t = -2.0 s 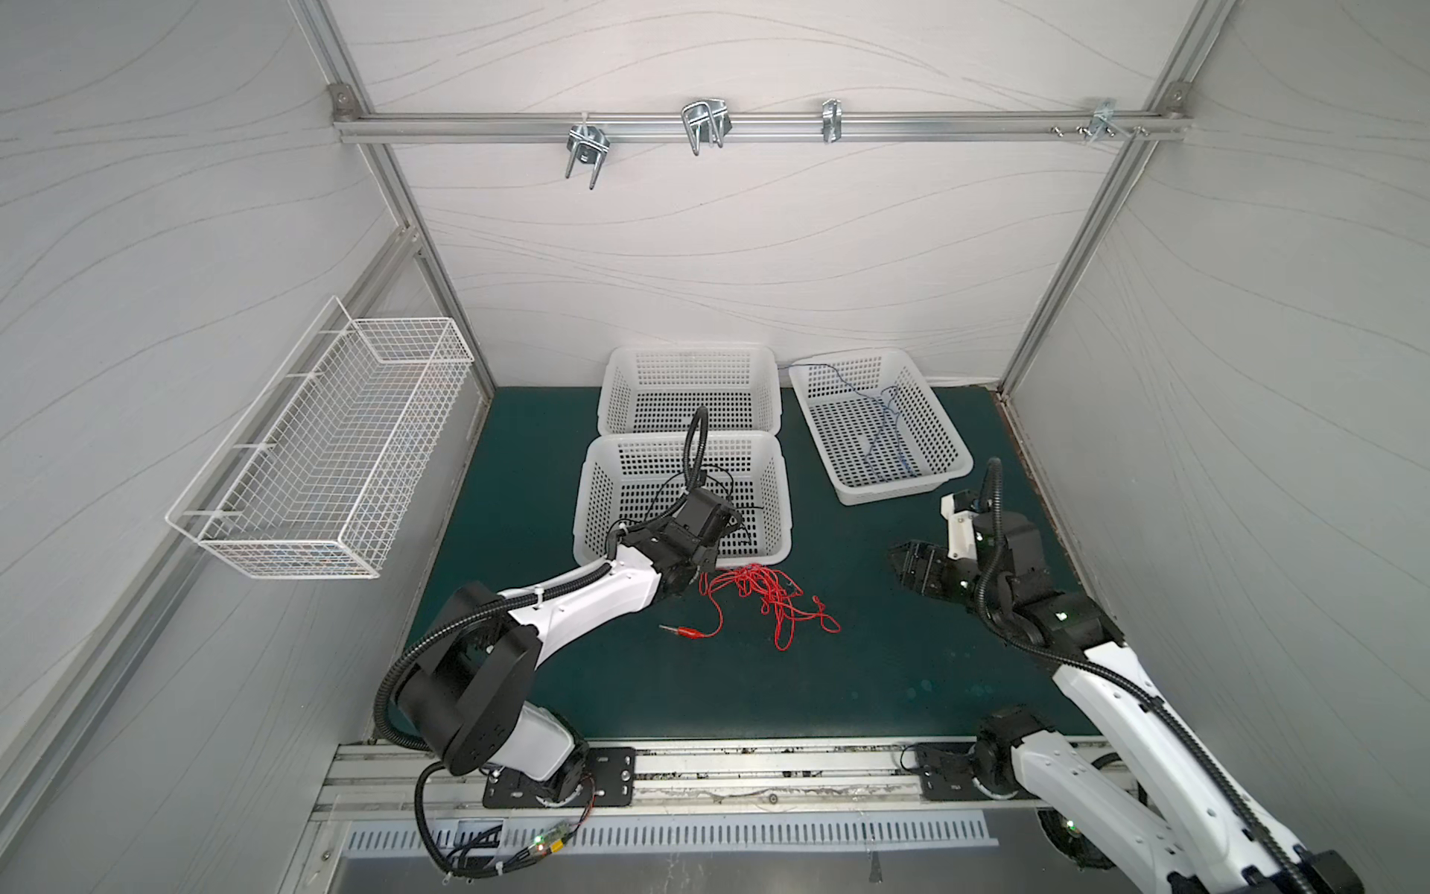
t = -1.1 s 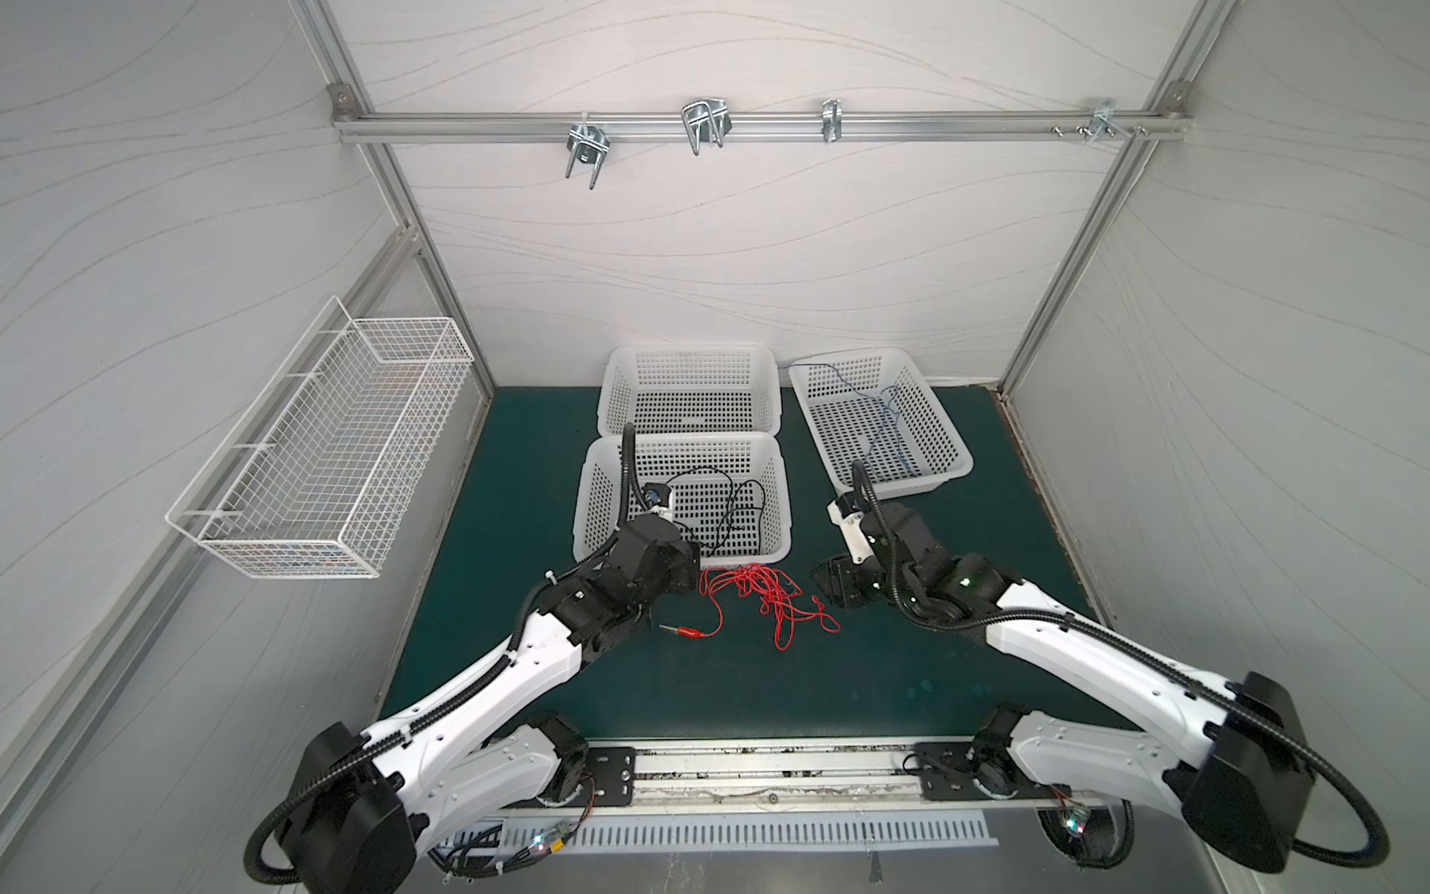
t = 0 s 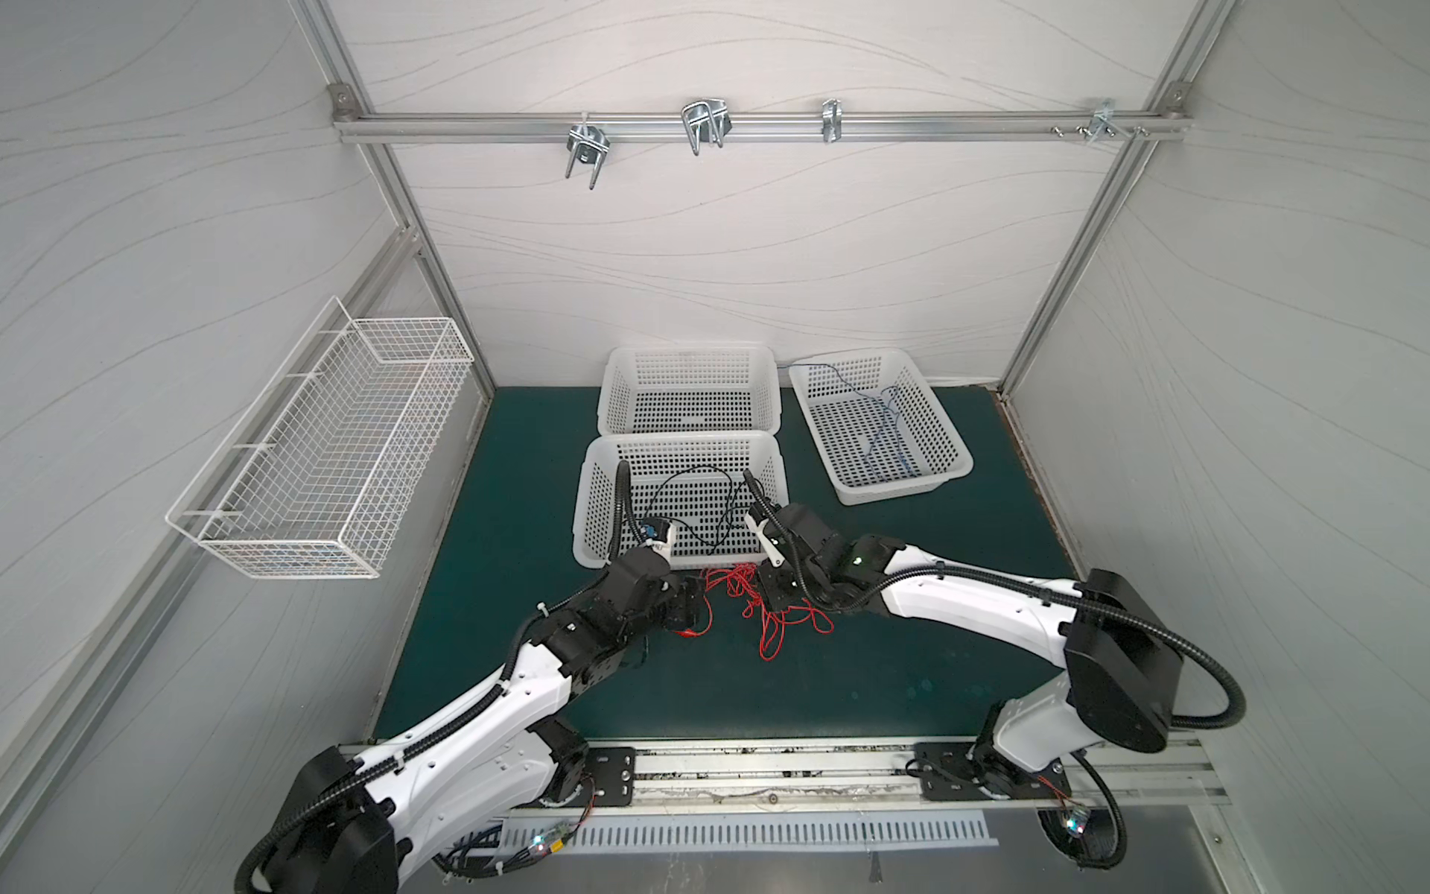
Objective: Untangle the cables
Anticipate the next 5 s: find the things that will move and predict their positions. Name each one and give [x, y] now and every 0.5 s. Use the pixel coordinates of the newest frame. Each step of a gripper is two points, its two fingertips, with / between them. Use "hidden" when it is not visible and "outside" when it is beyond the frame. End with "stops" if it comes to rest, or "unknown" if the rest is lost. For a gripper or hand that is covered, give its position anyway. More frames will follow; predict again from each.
red cable with clip: [726, 599] [740, 590] [744, 588] [757, 580] [766, 601] [772, 602] [777, 603] [788, 601] [815, 588] [840, 574] [828, 573]
thin red cable: [775, 601] [775, 597] [773, 597] [787, 592] [796, 615] [798, 614] [801, 613] [808, 609] [832, 595] [857, 584] [852, 589]
looped red cable: [769, 610] [771, 601] [773, 601] [790, 598] [804, 624] [800, 624] [796, 625] [804, 622] [833, 609] [859, 598] [849, 595]
left gripper: [686, 597]/[695, 612] [717, 599]/[722, 612] [724, 592]/[728, 599] [731, 586]/[735, 592] [726, 597]/[731, 603] [730, 598]/[734, 604] [733, 598]/[738, 605] [749, 596]/[754, 603] [783, 588]/[787, 595] [803, 577]/[807, 583] [792, 551]/[797, 558]
right gripper: [755, 574]/[762, 590] [757, 563]/[762, 572] [755, 557]/[760, 563] [783, 557]/[787, 564] [802, 586]/[807, 595] [806, 583]/[811, 591] [811, 580]/[815, 588] [820, 574]/[825, 581] [850, 559]/[854, 565] [888, 552]/[892, 559] [909, 571]/[912, 580]

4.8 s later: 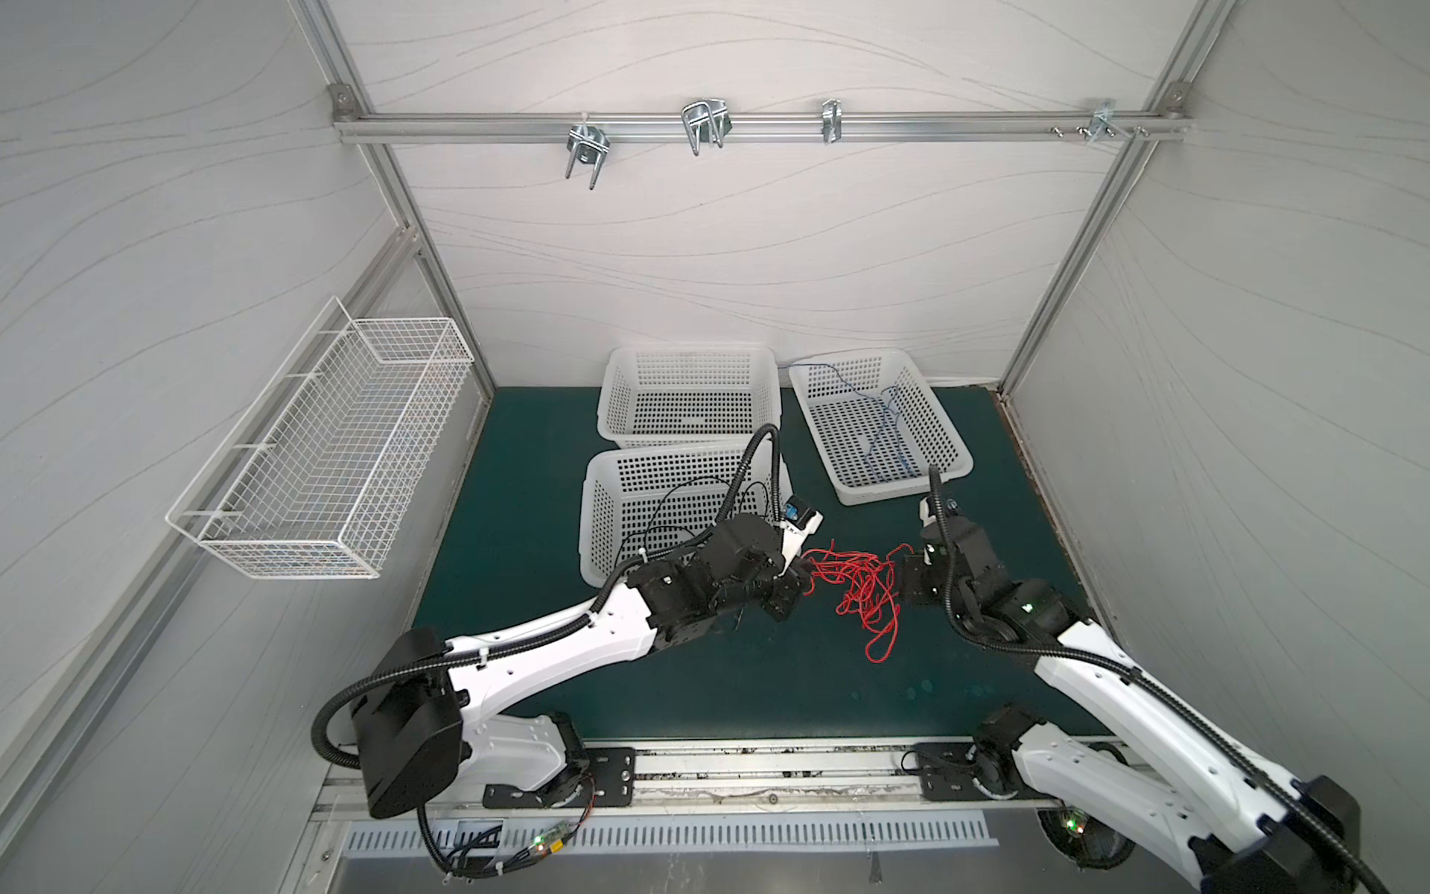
red cable with clip: [842, 574] [806, 572] [777, 573] [775, 575] [776, 573] [790, 553] [789, 540] [778, 530] [751, 523] [666, 525] [686, 494]
thin red cable: [862, 586] [845, 591] [858, 588] [868, 586] [874, 586] [862, 587] [860, 583] [862, 574] [870, 567] [894, 561] [891, 563]
looped red cable: [867, 599] [826, 594] [802, 612] [790, 620] [780, 626] [781, 626] [785, 622] [791, 615] [804, 607] [849, 590] [842, 588]
left gripper: [807, 570]/[811, 577] [765, 532]/[769, 539] [714, 533]/[719, 540] [723, 530]/[728, 537] [735, 523]/[740, 530] [759, 501]/[764, 507] [756, 489]/[761, 496] [736, 486]/[740, 492] [703, 481]/[707, 487] [619, 469]/[623, 476] [643, 465]/[648, 472]
right gripper: [903, 561]/[905, 570] [921, 579]/[923, 588] [940, 570]/[943, 579] [950, 560]/[953, 569] [944, 556]/[946, 565] [870, 576]/[874, 588] [832, 586]/[837, 598] [819, 589]/[824, 601] [820, 591]/[824, 602] [876, 586]/[878, 595] [862, 572]/[865, 581]

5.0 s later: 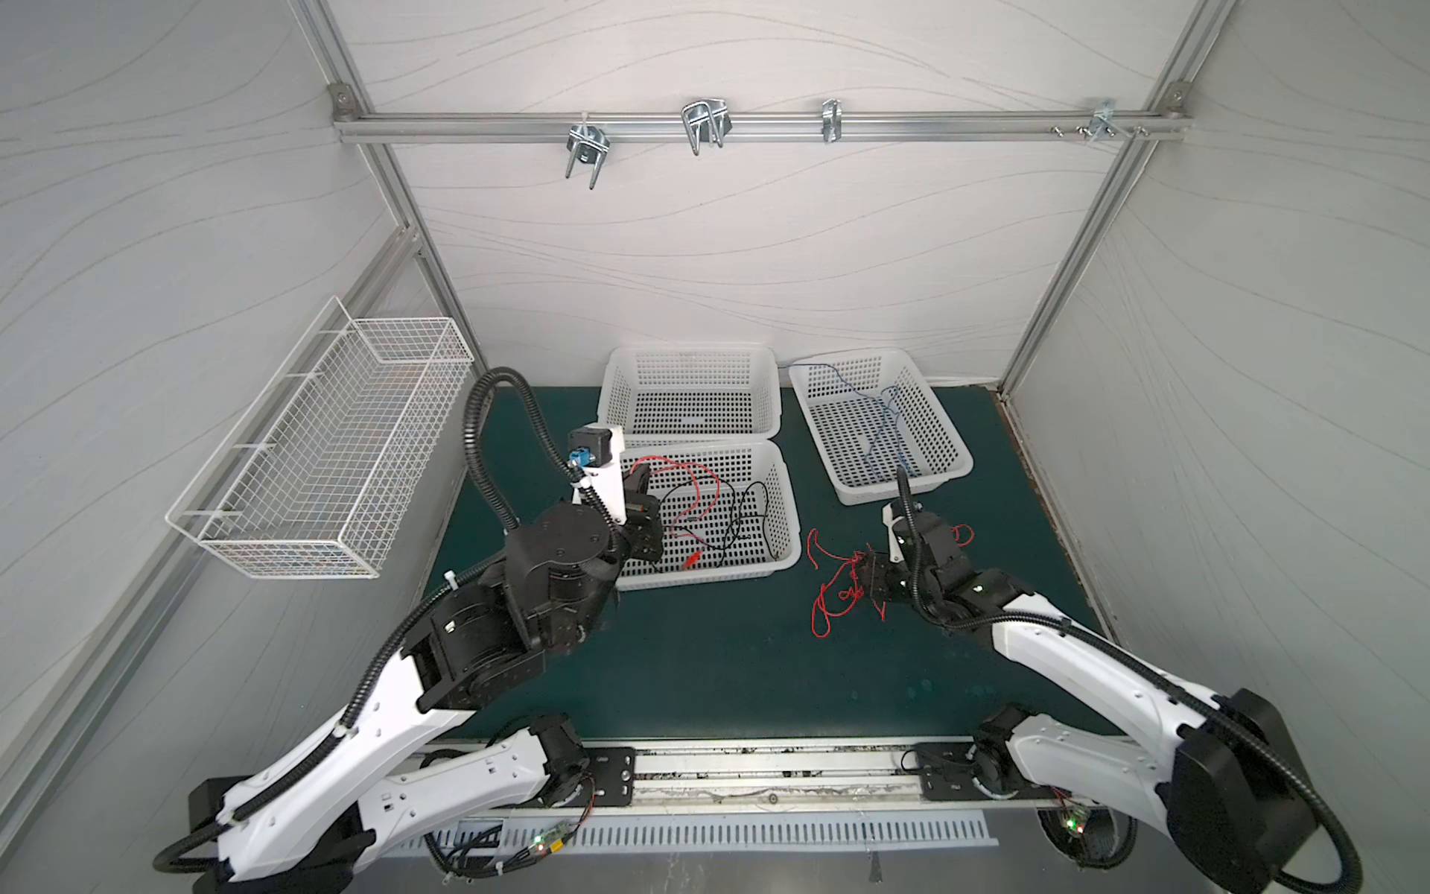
red cable with clip: [686, 494] [713, 458] [714, 397] [715, 336] [698, 353] [699, 396] [697, 411] stops
left gripper: [643, 465]/[648, 472] [679, 420]/[684, 427] [678, 353]/[683, 360] [677, 286]/[682, 293] [669, 316]/[673, 323] [673, 380]/[677, 387] [677, 416]/[693, 416] [740, 436]/[756, 432] [794, 499]/[810, 495] [812, 523]/[828, 516] [823, 534]/[838, 524]
right gripper: [862, 572]/[865, 581] [854, 561]/[856, 570] [848, 556]/[851, 565] [843, 551]/[846, 560] [828, 535]/[831, 548] [818, 523]/[822, 541] [840, 505]/[845, 525] [881, 527]/[886, 546] [920, 546]/[922, 562] [925, 536]/[928, 548] [923, 518]/[926, 525]

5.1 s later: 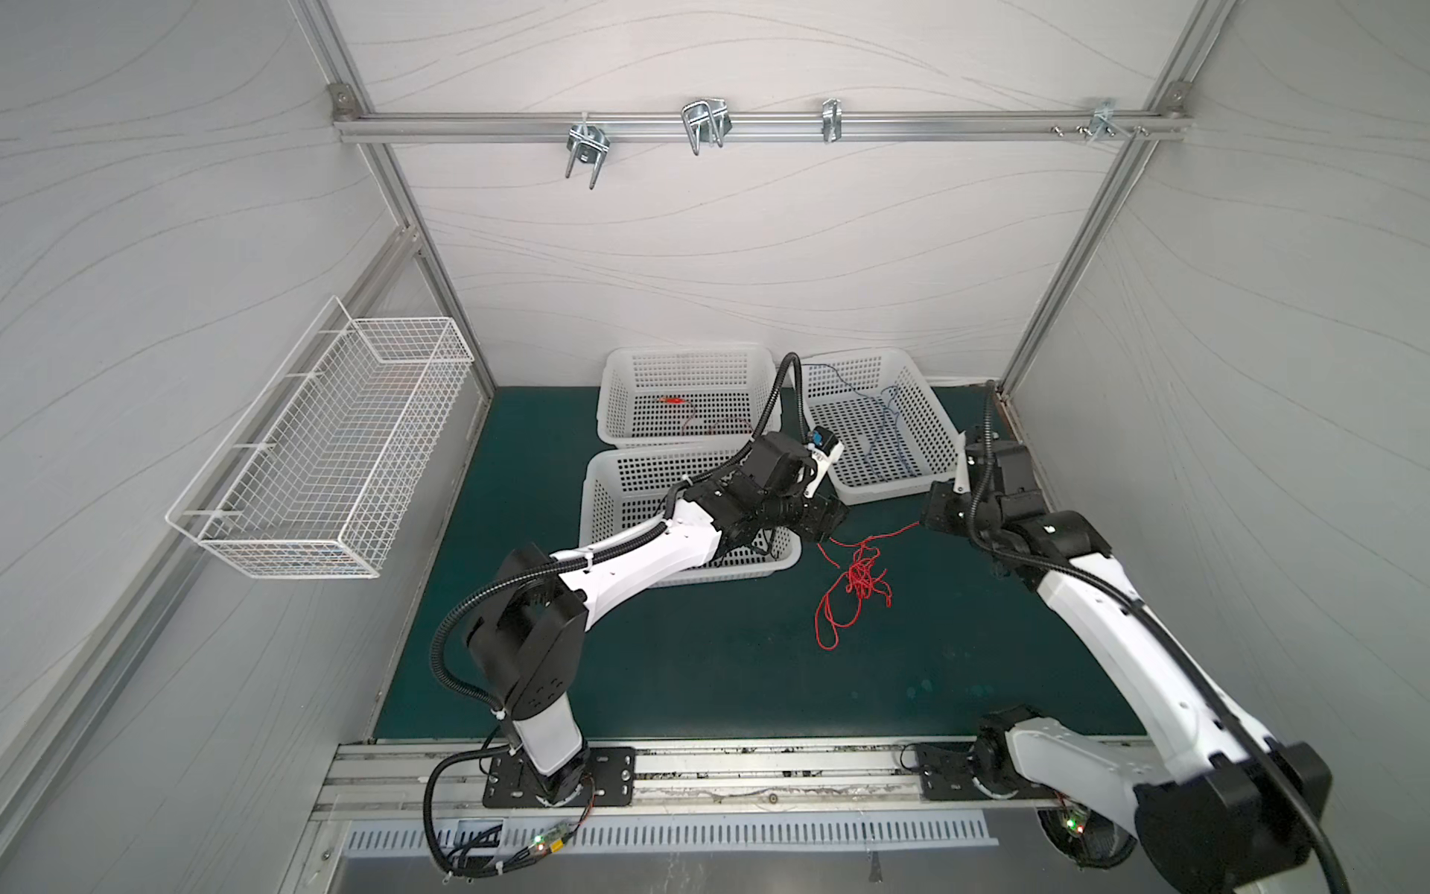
thin red cable: [887, 543] [896, 508] [877, 487] [870, 475] [865, 442] [864, 441] [862, 445] [860, 445] [841, 441] [807, 452] [810, 453]
looped red cable: [849, 590] [842, 583] [823, 575] [826, 574] [831, 544] [832, 542] [834, 546] [840, 548] [847, 550] [846, 553] [841, 571]
left gripper: [825, 536]/[840, 525] [849, 525]/[862, 508] [871, 513]/[884, 496] [881, 482]/[889, 474] [876, 451]/[880, 446] [875, 447]/[880, 443] [874, 449]/[878, 445] [868, 448]/[872, 443] [833, 443]/[837, 439] [787, 450]/[792, 445] [790, 462]/[795, 458]
right gripper: [923, 514]/[925, 521] [930, 477]/[932, 484] [911, 466]/[913, 472] [906, 474]/[913, 491] [905, 520]/[913, 544] [849, 558]/[853, 580] [837, 547]/[841, 565] [835, 552]/[839, 565] [855, 554]/[858, 565] [870, 563]/[872, 576] [862, 571]/[864, 586]

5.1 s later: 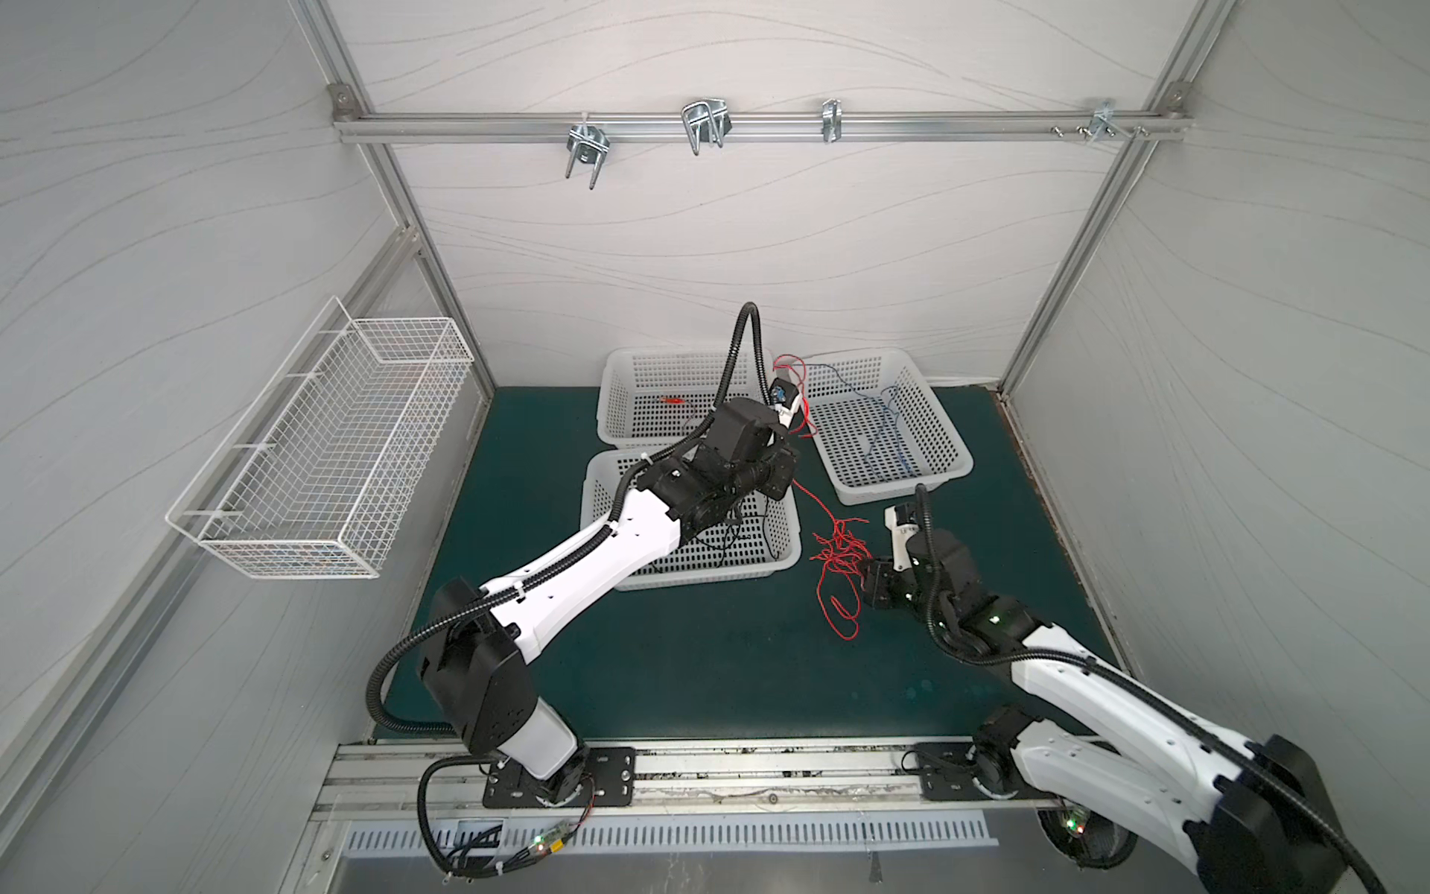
thin red cable: [811, 454] [809, 453] [804, 447] [804, 446] [766, 416] [713, 379] [702, 360] [692, 374] [691, 395] [712, 388] [744, 356]
looped red cable: [840, 574] [830, 577] [818, 576] [819, 567] [854, 572] [884, 585] [868, 589] [854, 586] [848, 586] [836, 581] [823, 577]
left gripper: [791, 465]/[796, 460] [793, 458]/[798, 453] [793, 451]/[798, 447] [793, 451]/[797, 446] [760, 425]/[765, 421] [718, 392]/[722, 387] [709, 375]/[714, 371] [702, 380]/[709, 377] [696, 398]/[703, 396] [717, 392]/[724, 388] [744, 363]/[750, 359]
right gripper: [860, 572]/[862, 588] [849, 577]/[853, 595] [844, 585]/[848, 603] [834, 577]/[838, 592] [870, 589]/[872, 598] [895, 599]/[897, 608] [878, 598]/[880, 607] [865, 594]/[867, 603] [857, 592]/[859, 601] [847, 587]/[849, 596] [832, 582]/[834, 591]

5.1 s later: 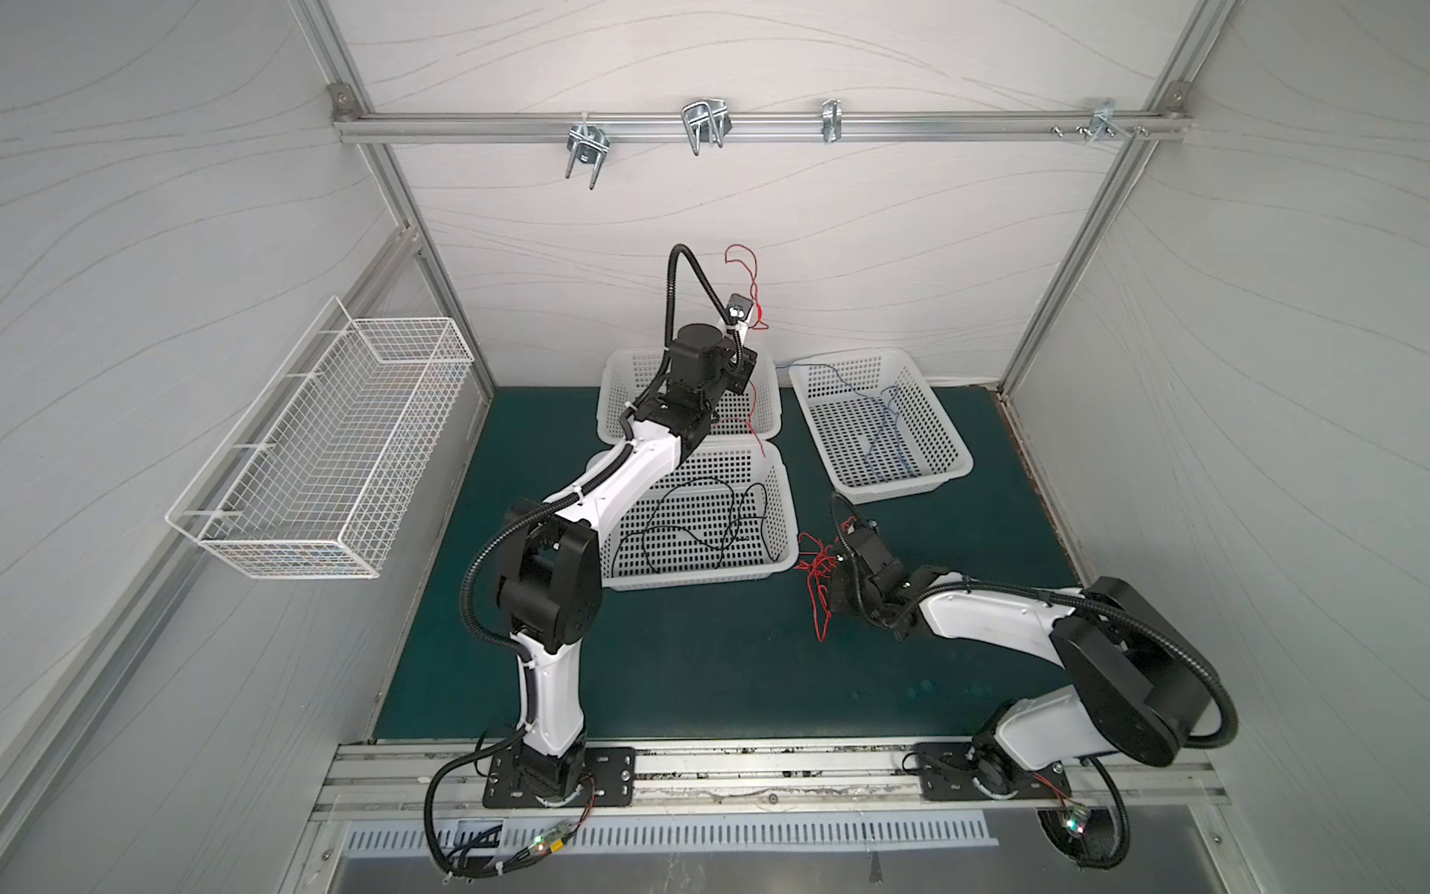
red cable with clip: hidden [693, 413] [693, 413] hidden hidden hidden hidden hidden [659, 413] stops
thin red cable: [751, 349] [753, 335] [748, 380] [724, 396] [702, 396] [685, 403] [668, 411] stops
white plastic basket: [690, 391] [690, 391] [690, 391] [686, 393] [673, 393] [665, 394] stops
left gripper: [748, 358]/[755, 353] [751, 362]/[757, 358] [740, 413]/[746, 409] [715, 427]/[722, 422] [697, 425]/[708, 420] [689, 426]/[704, 421] [682, 427]/[699, 422] [714, 430]/[730, 419] [773, 481]/[789, 463] [805, 532]/[823, 511] [811, 550]/[829, 527]
right gripper: [829, 581]/[831, 590] [822, 581]/[825, 590] [820, 581]/[822, 590] [820, 581]/[822, 590] [818, 583]/[820, 592] [816, 584]/[818, 593] [813, 586]/[816, 595] [834, 584]/[837, 595] [867, 579]/[870, 595] stops

